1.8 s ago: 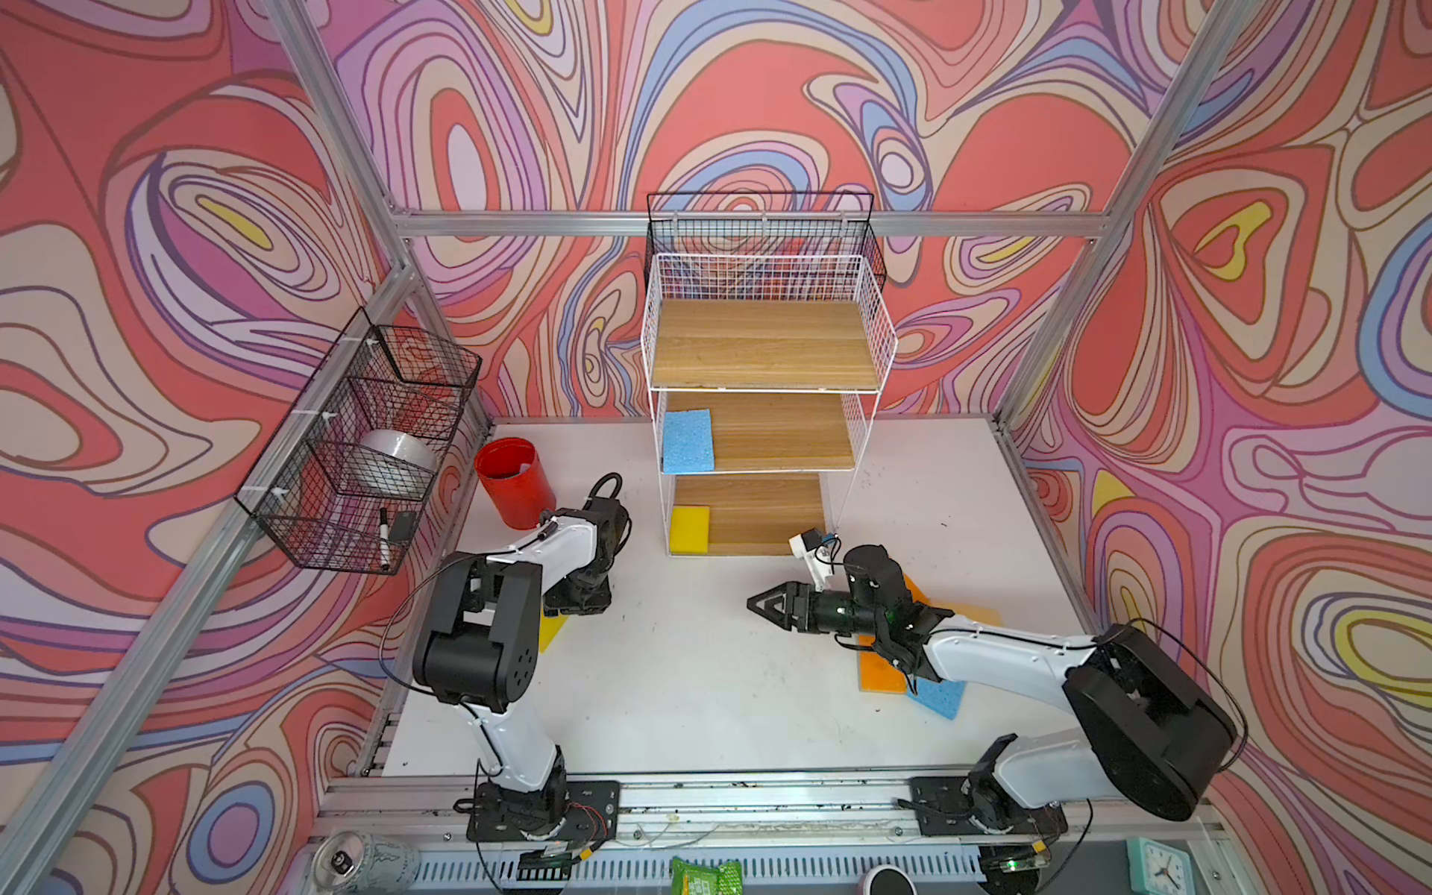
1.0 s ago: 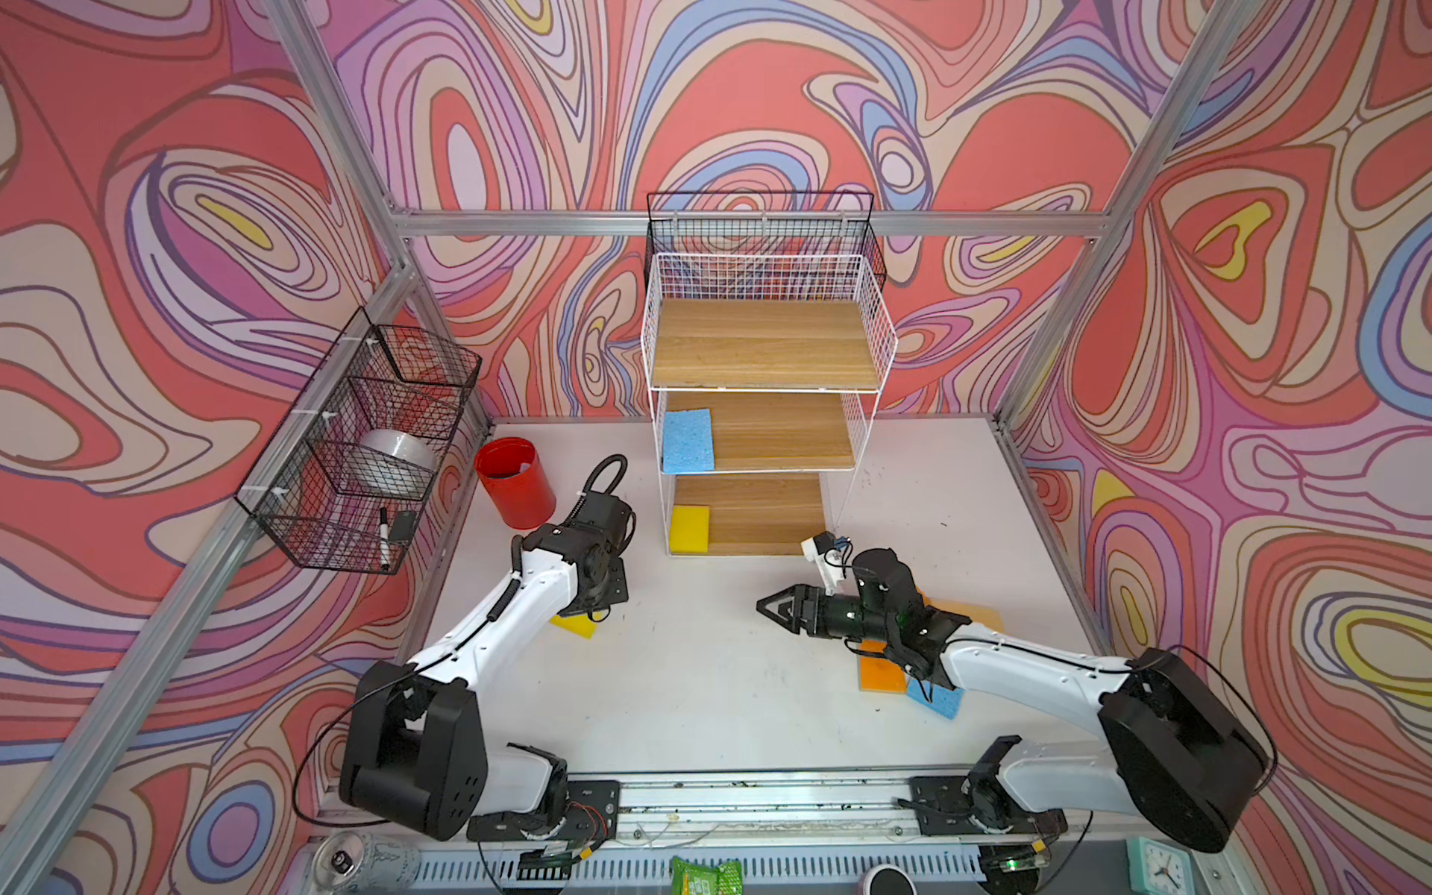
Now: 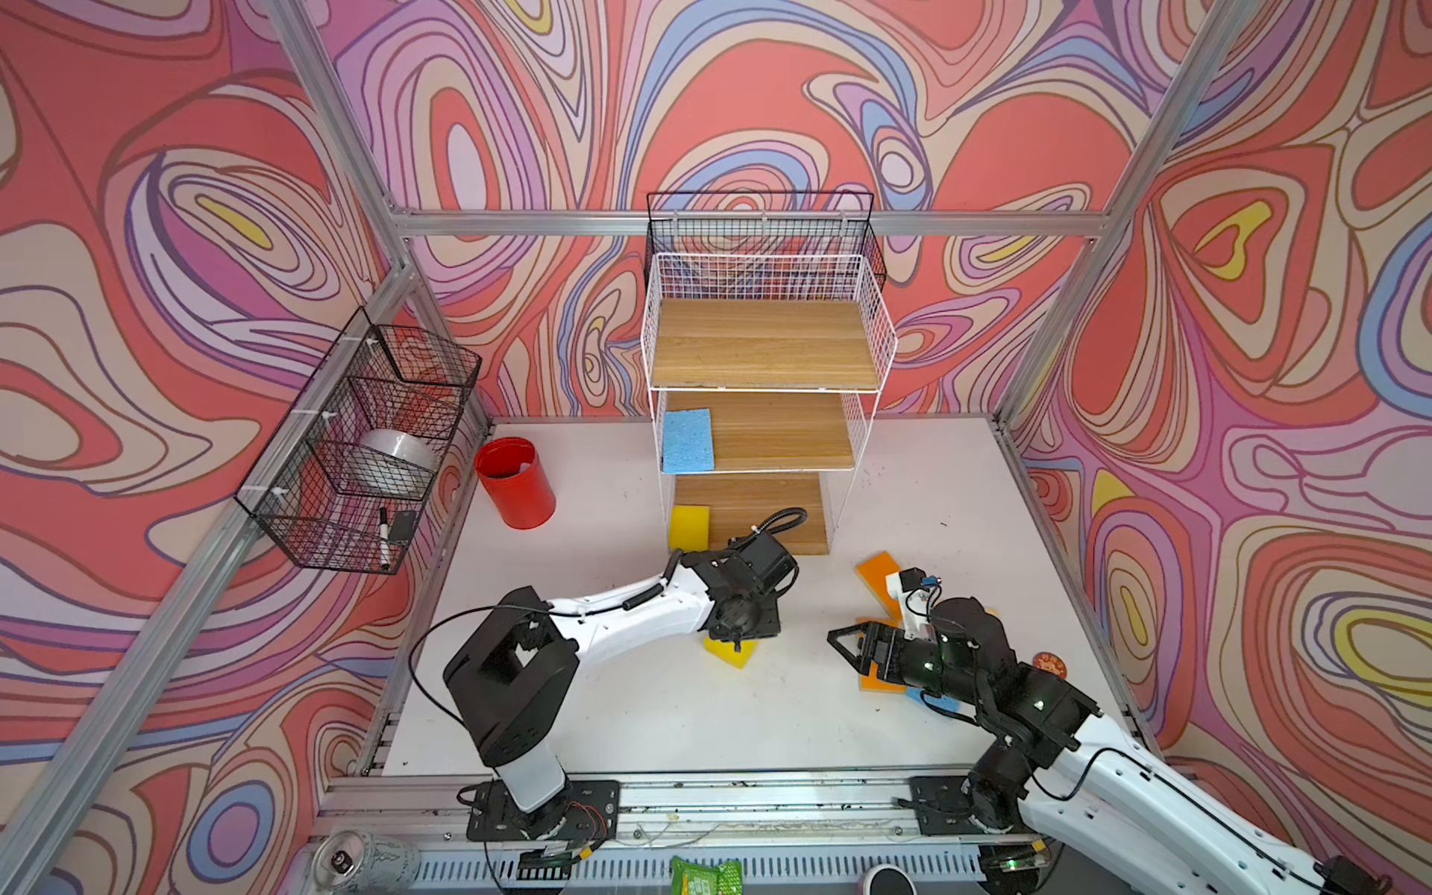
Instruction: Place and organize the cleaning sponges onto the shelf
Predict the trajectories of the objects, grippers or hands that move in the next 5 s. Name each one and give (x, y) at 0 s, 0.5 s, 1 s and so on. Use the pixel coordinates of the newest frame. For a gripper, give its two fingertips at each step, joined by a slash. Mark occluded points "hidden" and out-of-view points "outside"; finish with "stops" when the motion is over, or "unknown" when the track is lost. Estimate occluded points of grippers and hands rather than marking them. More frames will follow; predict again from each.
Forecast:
robot's left gripper: (746, 626)/(772, 623) (728, 616)/(776, 608) (654, 659)/(705, 653) (626, 666)/(677, 656) (621, 667)/(672, 656) (616, 670)/(668, 659) (613, 670)/(664, 658) (619, 664)/(672, 656) (647, 646)/(689, 632) (654, 633)/(686, 614) (655, 634)/(686, 616)
robot's right gripper: (829, 636)/(858, 643) (827, 645)/(850, 654) (773, 668)/(797, 678) (724, 665)/(748, 675) (717, 653)/(741, 664) (734, 623)/(758, 634) (719, 602)/(745, 609) (744, 637)/(766, 644) (725, 649)/(744, 656) (726, 655)/(742, 661) (734, 657)/(739, 659)

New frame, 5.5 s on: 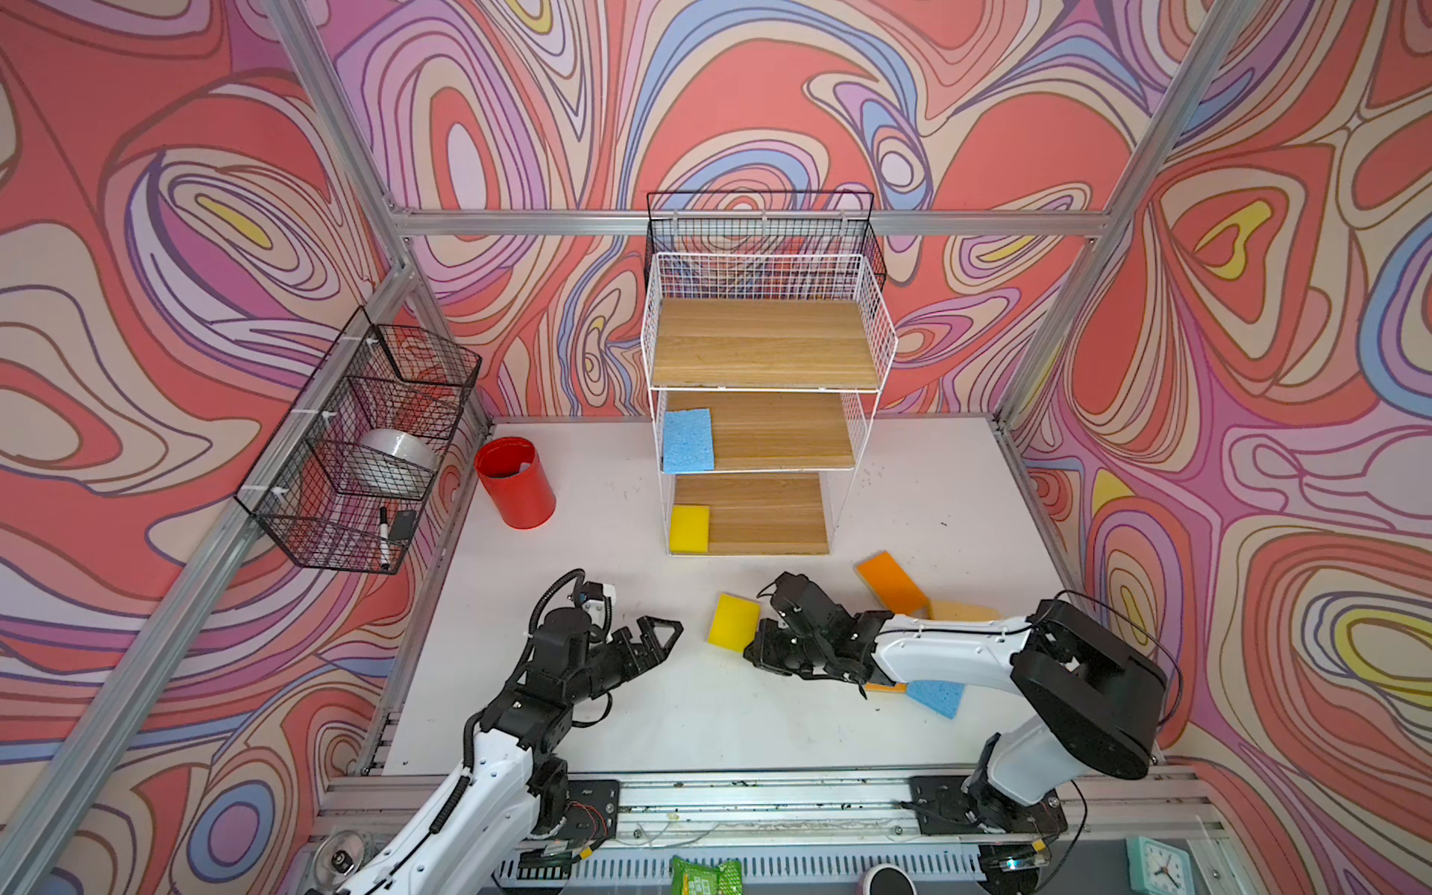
yellow sponge: (734, 622) (748, 616) (750, 615) (750, 615) (748, 613) (747, 608) (751, 605) (757, 577) (750, 559) (741, 544) (737, 537)
robot's right gripper: (746, 654)/(746, 654) (763, 637)/(763, 637) (762, 593)/(774, 591) (771, 639)/(789, 647) (751, 631)/(764, 640) (755, 607)/(768, 617) (764, 608)/(765, 609) (770, 583)/(770, 583) (764, 554)/(764, 554) (751, 539)/(751, 539) (749, 539)/(749, 539)

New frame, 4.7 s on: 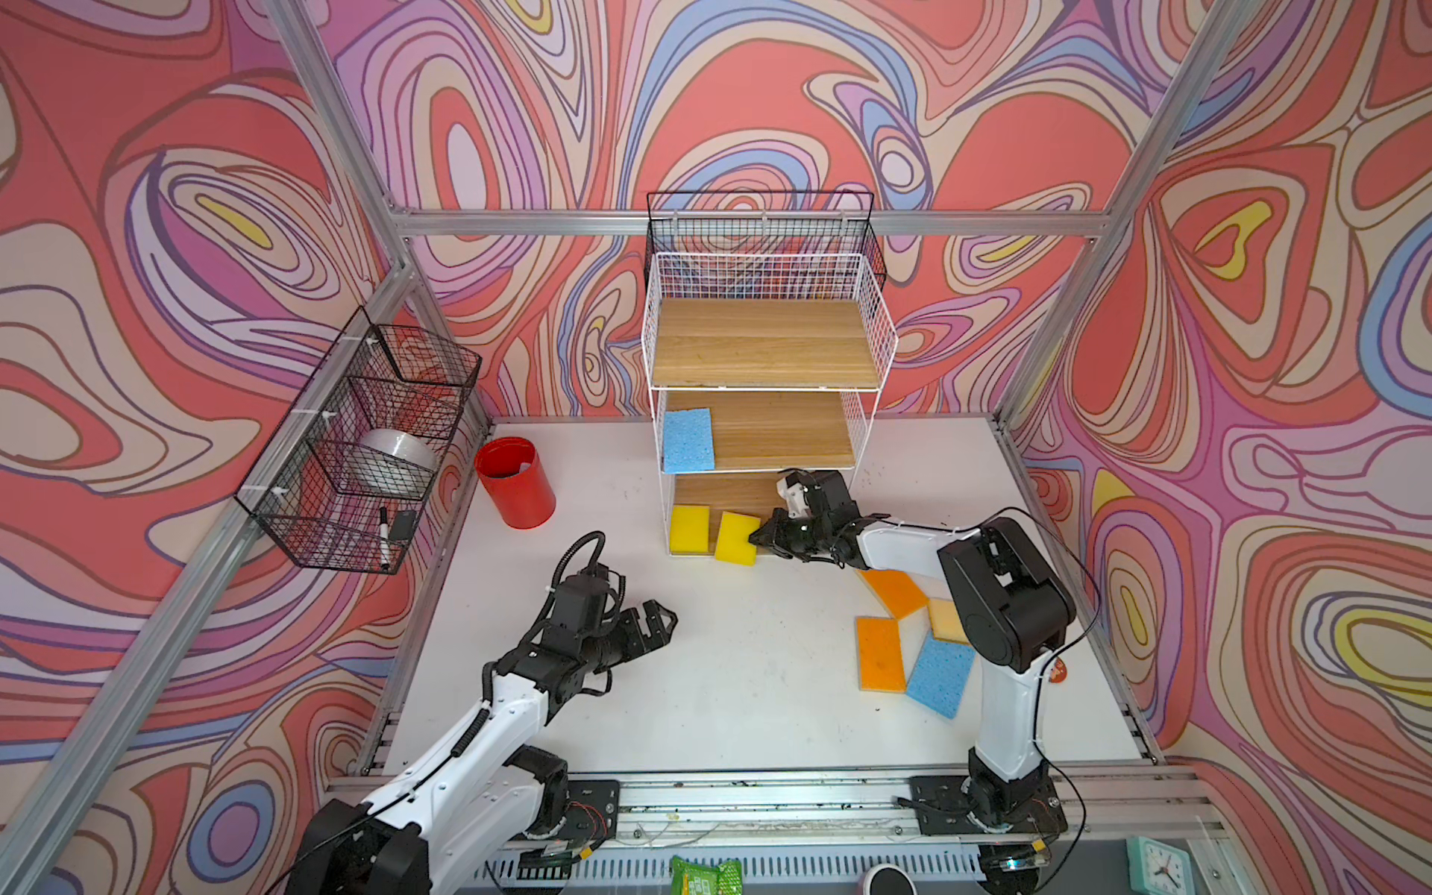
robot's left gripper: (631, 639)/(675, 619) (630, 639)/(675, 619) (630, 639)/(675, 619) (630, 631)/(674, 612) (629, 633)/(673, 614) (629, 637)/(673, 617) (631, 638)/(674, 618) (632, 638)/(675, 618) (632, 637)/(675, 617) (630, 637)/(674, 618) (658, 654)/(704, 647)
robot's right gripper: (750, 538)/(750, 538) (749, 536)/(749, 536) (740, 530)/(754, 537) (749, 536)/(765, 544) (751, 588)/(751, 588) (740, 572)/(740, 572) (741, 555)/(741, 555) (740, 553)/(740, 553) (737, 553)/(737, 553) (748, 560)/(755, 565) (793, 582)/(804, 587)

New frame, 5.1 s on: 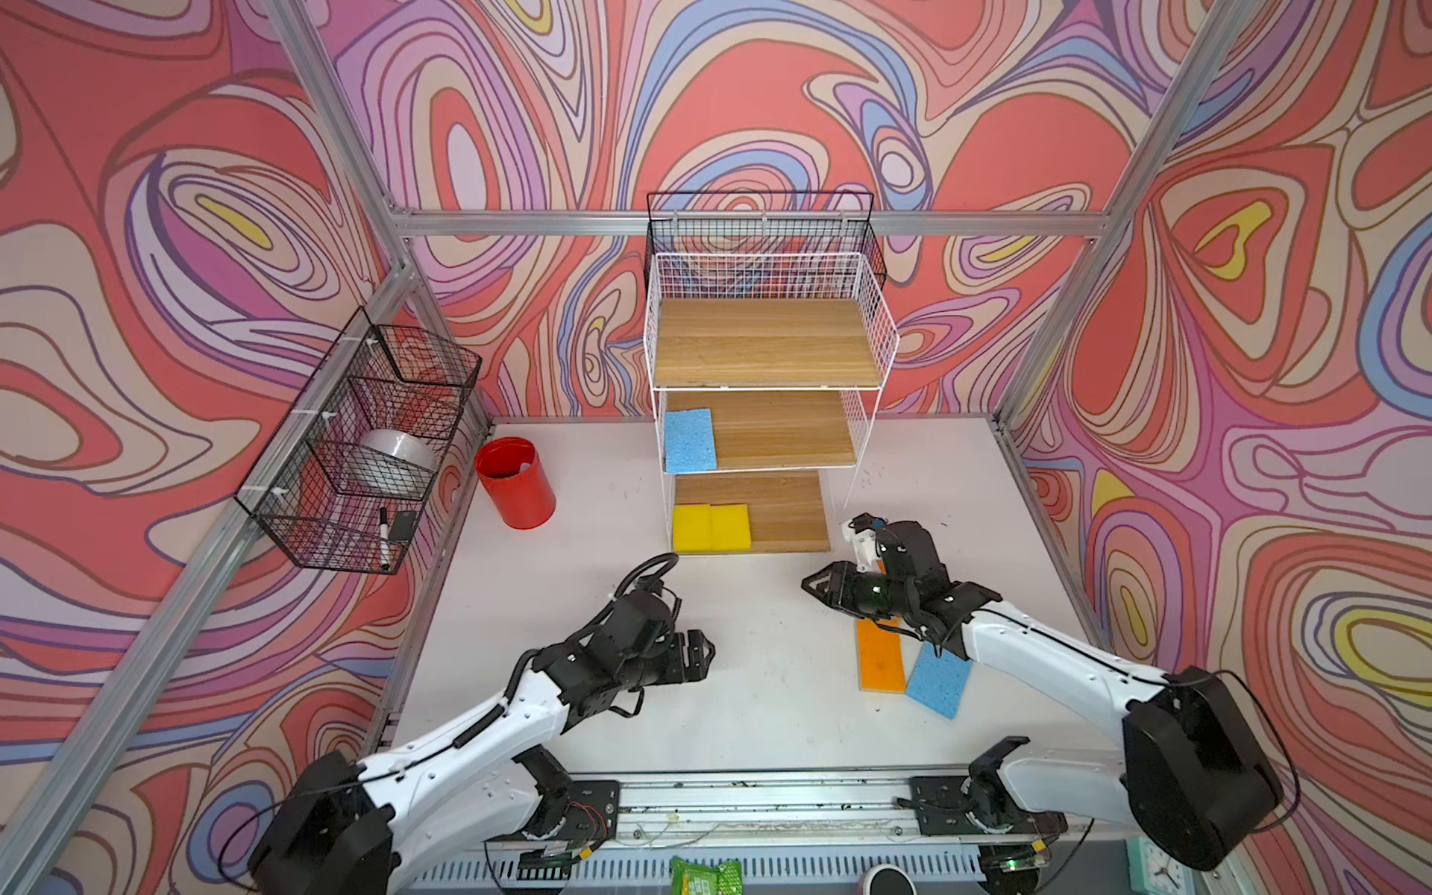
orange sponge: (879, 653) (879, 653) (879, 653) (850, 659) (827, 666) (815, 670) (805, 674) (801, 676) (798, 670) (794, 641) (785, 567)
robot's left gripper: (668, 655)/(714, 650) (729, 655)/(780, 658) (693, 659)/(745, 657) (649, 665)/(699, 655) (643, 680)/(691, 670) (688, 686)/(709, 685) (753, 677)/(772, 677) (774, 667)/(793, 667) (768, 665)/(799, 665) (742, 649)/(785, 649) (671, 646)/(716, 642)
robot's right gripper: (805, 583)/(816, 588) (880, 621)/(902, 635) (877, 631)/(900, 649) (846, 638)/(869, 654) (790, 636)/(814, 646) (814, 640)/(827, 643) (814, 666)/(830, 671) (811, 671)/(822, 675) (816, 673)/(816, 673) (812, 640)/(812, 640) (812, 573)/(812, 573)

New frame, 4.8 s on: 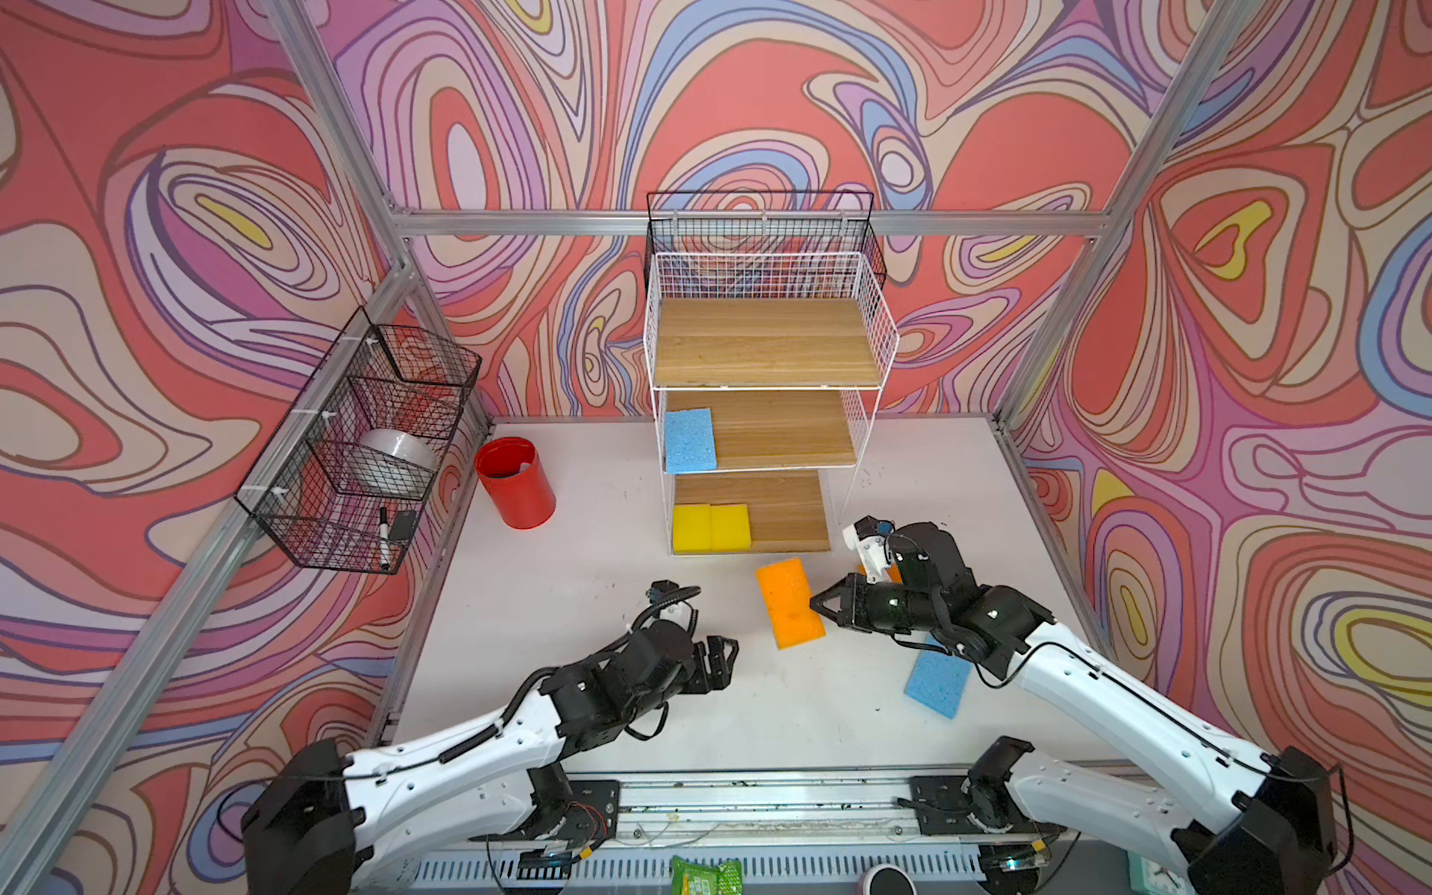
orange sponge: (790, 602) (777, 514) (751, 438) (722, 373) (702, 351) (696, 333) (690, 329) (685, 341) stops
robot's left gripper: (691, 648)/(736, 645) (658, 652)/(705, 649) (654, 650)/(701, 647) (651, 654)/(699, 651) (650, 655)/(698, 652) (648, 657)/(695, 654) (645, 660)/(693, 658) stops
robot's right gripper: (812, 603)/(812, 603) (806, 517)/(806, 517) (779, 439)/(779, 439) (750, 378)/(750, 378) (727, 358)/(727, 358) (724, 342)/(724, 342) (712, 337)/(712, 337) (709, 335)/(712, 338) (704, 332)/(714, 340) (697, 334)/(706, 342) (713, 347)/(726, 355)

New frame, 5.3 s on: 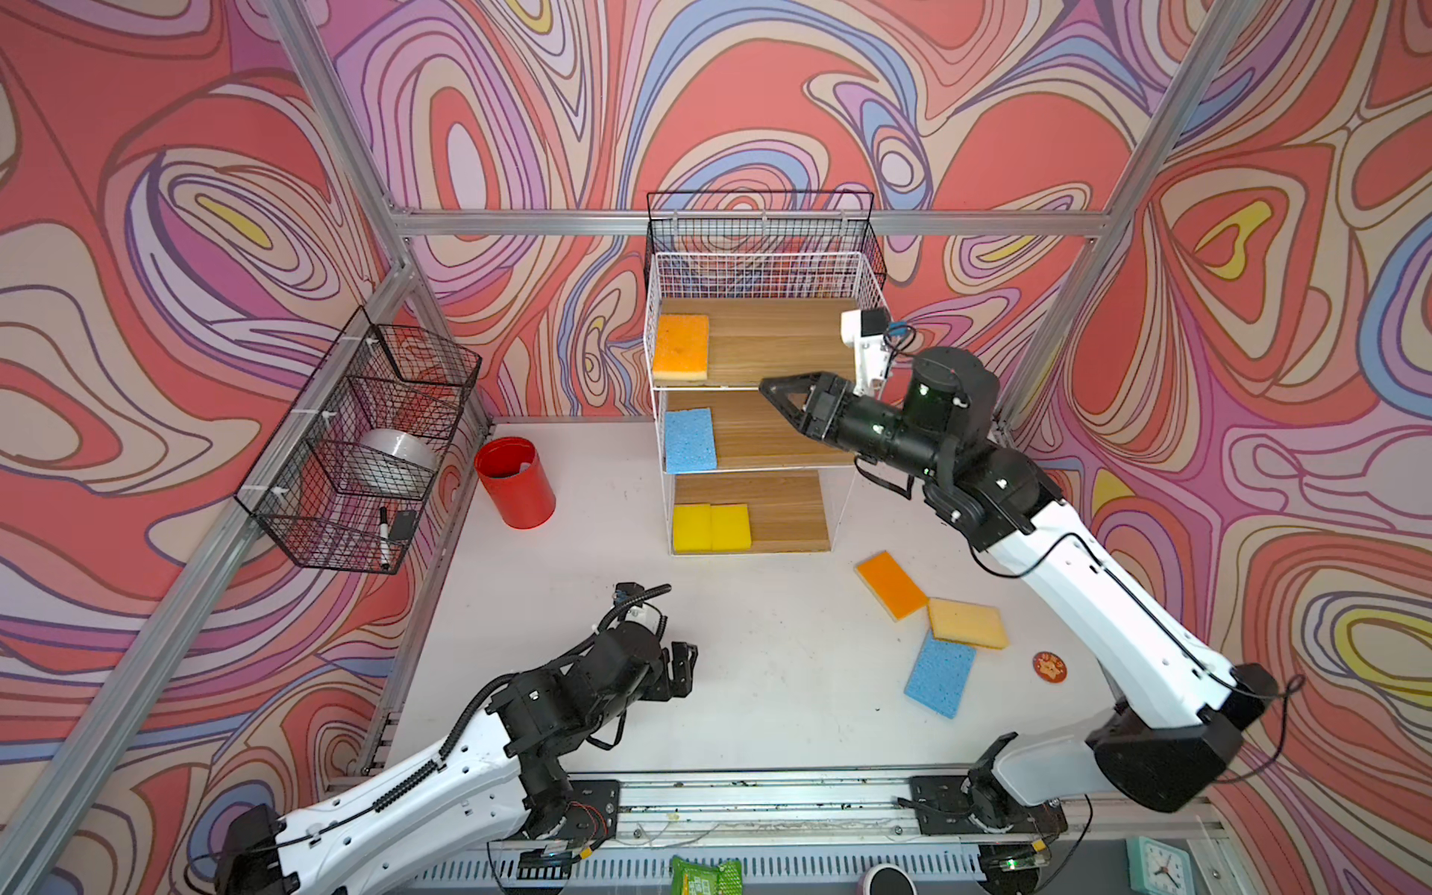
robot's left gripper: (644, 650)/(696, 651) (679, 645)/(729, 646) (701, 649)/(750, 651) (721, 640)/(769, 642) (720, 638)/(768, 641) (715, 634)/(762, 637) (708, 633)/(756, 635) (691, 639)/(740, 641) (683, 640)/(732, 642) stops
robot's right gripper: (763, 385)/(775, 392) (830, 533)/(848, 537) (866, 586)/(885, 595) (880, 594)/(902, 604) (904, 572)/(927, 589) (894, 568)/(915, 585) (878, 586)/(900, 602) (868, 587)/(899, 599) (882, 596)/(888, 599) (881, 597)/(881, 597) (891, 581)/(891, 581)

